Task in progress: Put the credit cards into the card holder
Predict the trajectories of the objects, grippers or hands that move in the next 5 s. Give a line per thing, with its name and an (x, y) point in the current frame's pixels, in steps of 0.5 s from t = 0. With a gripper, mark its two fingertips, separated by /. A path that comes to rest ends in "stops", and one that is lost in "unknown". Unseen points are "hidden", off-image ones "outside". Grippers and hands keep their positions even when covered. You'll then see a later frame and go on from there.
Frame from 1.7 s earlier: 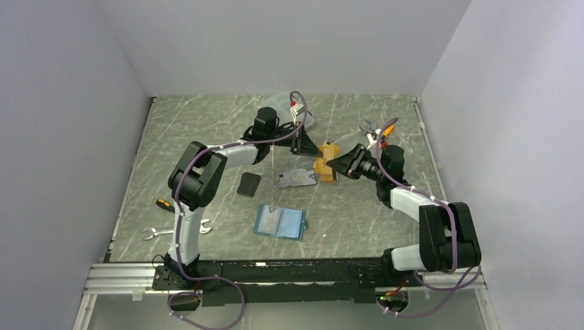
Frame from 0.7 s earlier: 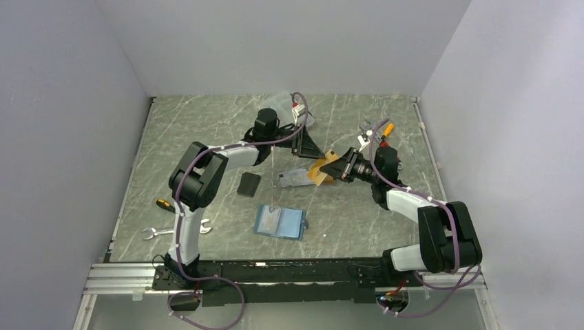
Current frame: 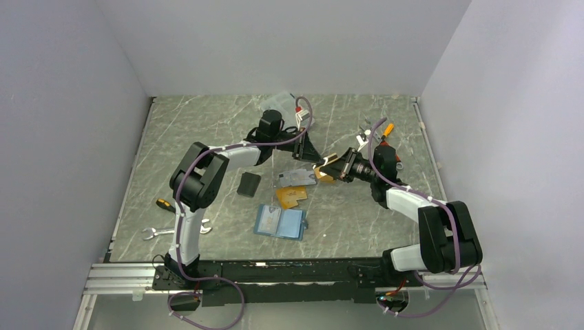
orange card with black stripe: (325, 167) (325, 165) (325, 164) (325, 162) (325, 158) (326, 155) (324, 159) (322, 161) (321, 158) (319, 153) (316, 148)
robot's left gripper: (324, 163)/(324, 163) (325, 161)/(325, 161) (324, 162)/(324, 162) (322, 158)/(322, 158) (325, 162)/(325, 161) (326, 162)/(326, 162) (321, 156)/(321, 156) (323, 157)/(323, 157) (318, 150)/(318, 150) (317, 146)/(317, 146) (313, 144)/(313, 144)
robot's right gripper: (321, 168)/(321, 168) (323, 167)/(323, 168) (332, 165)/(334, 166) (333, 157)/(333, 157) (334, 147)/(334, 147) (333, 151)/(333, 151) (333, 156)/(333, 156) (328, 154)/(329, 154) (325, 158)/(326, 159) (314, 158)/(314, 158) (322, 151)/(323, 152)

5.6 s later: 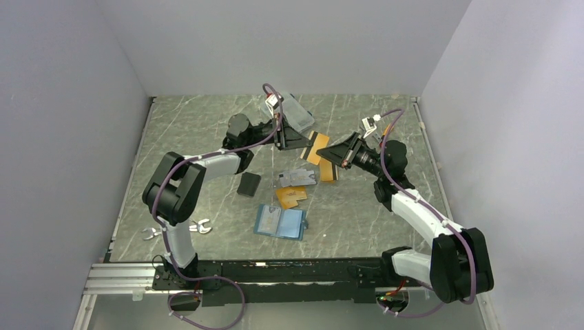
orange card with black stripe: (316, 148) (312, 173) (304, 216) (308, 222) (311, 225) (309, 231) (306, 238) stops
blue card holder: (280, 222) (280, 222) (280, 222) (280, 223) (279, 229) (276, 234) stops
robot's left gripper: (313, 144)/(313, 144) (293, 156)/(295, 159) (278, 190)/(281, 202) (273, 201)/(273, 213) (277, 212)/(276, 219) (270, 220)/(269, 227) (266, 211)/(266, 221) (255, 221)/(254, 230) stops
robot's right gripper: (318, 150)/(318, 150) (312, 173)/(312, 173) (305, 217)/(305, 217) (310, 223)/(310, 223) (313, 226)/(313, 226) (309, 231)/(309, 231) (307, 239)/(307, 239) stops

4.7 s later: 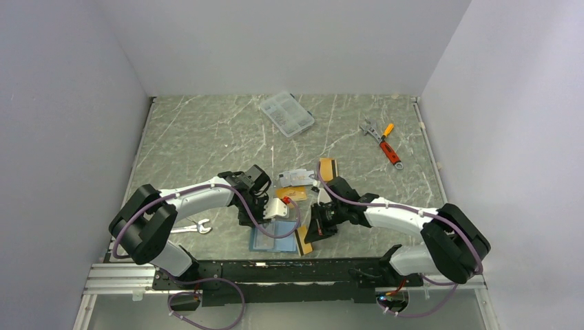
robot's right gripper: (305, 241)/(305, 241) (306, 243)/(306, 243) (306, 244)/(307, 244) (307, 244)/(307, 244) (306, 245)/(306, 245) (305, 244)/(305, 244) (301, 242)/(302, 242) (294, 237)/(294, 237) (296, 241)/(297, 241) (304, 240)/(304, 240) (306, 243)/(307, 243)

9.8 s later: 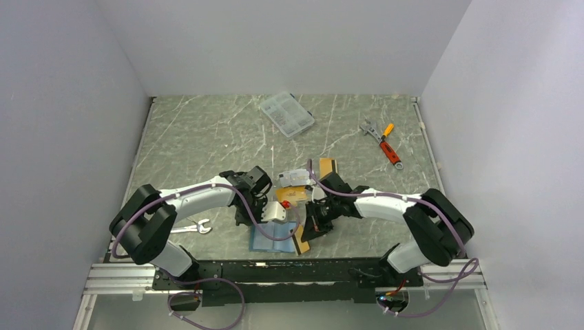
orange card with black stripe: (300, 240) (296, 234) (283, 234) stops
robot's left gripper: (250, 225)/(250, 225) (249, 224)/(249, 224) (253, 231)/(253, 231) (258, 234)/(258, 234) (260, 232)/(260, 232) (253, 231)/(253, 231) (254, 237)/(254, 237) stops
robot's right gripper: (302, 239)/(302, 239) (294, 220)/(295, 220) (282, 236)/(282, 236) (287, 226)/(287, 226) (286, 227)/(286, 227) (286, 226)/(286, 226) (285, 226)/(286, 226) (285, 231)/(285, 231) stops

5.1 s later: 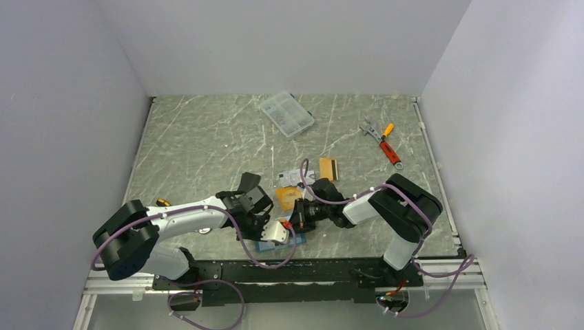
orange card with black stripe: (286, 232) (286, 232) (280, 233) (283, 233) (276, 235) stops
robot's left gripper: (254, 237)/(254, 237) (254, 237)/(254, 237) (254, 237)/(254, 237) (254, 237)/(254, 237) (254, 236)/(254, 236) (255, 236)/(255, 236) (256, 235)/(256, 235) (256, 235)/(256, 235) (260, 231)/(260, 231) (235, 177)/(237, 186) (211, 146)/(228, 162)
robot's right gripper: (283, 233)/(283, 233) (283, 234)/(283, 234) (278, 234)/(280, 235) (284, 231)/(290, 232) (279, 236)/(283, 235) (289, 229)/(290, 229) (278, 232)/(278, 232) (284, 236)/(284, 236) (285, 231)/(286, 231) (284, 189)/(293, 189) (260, 184)/(275, 182)

